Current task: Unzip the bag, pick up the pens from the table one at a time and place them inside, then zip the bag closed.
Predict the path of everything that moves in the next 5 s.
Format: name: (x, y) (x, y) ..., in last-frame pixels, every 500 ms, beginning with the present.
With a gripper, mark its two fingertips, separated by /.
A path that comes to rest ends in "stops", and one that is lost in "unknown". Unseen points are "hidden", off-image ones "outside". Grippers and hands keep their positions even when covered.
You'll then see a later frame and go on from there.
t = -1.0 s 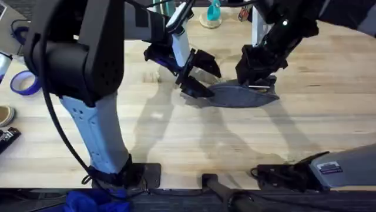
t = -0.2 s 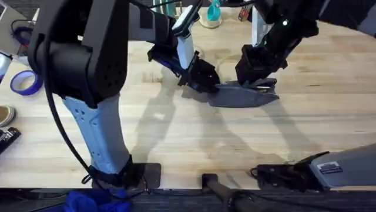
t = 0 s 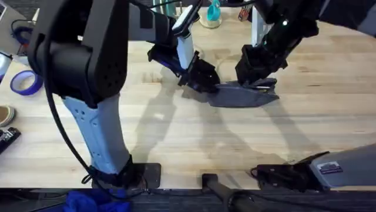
robot's left gripper: (220, 87)/(220, 88) (220, 88)/(220, 88) (221, 88)/(221, 88) (221, 88)/(221, 88) (221, 88)/(221, 88) (219, 87)/(219, 87) (219, 87)/(219, 87) (218, 86)/(218, 86) (218, 79)/(214, 92) (218, 75)/(212, 96) (214, 76)/(209, 95)
robot's right gripper: (243, 81)/(243, 81) (244, 81)/(244, 81) (254, 81)/(254, 81) (267, 81)/(267, 81) (283, 85)/(283, 85) (302, 85)/(302, 85) (302, 85)/(302, 85) (302, 85)/(302, 85) (289, 80)/(315, 91) (289, 80)/(316, 90) (302, 71)/(333, 82)

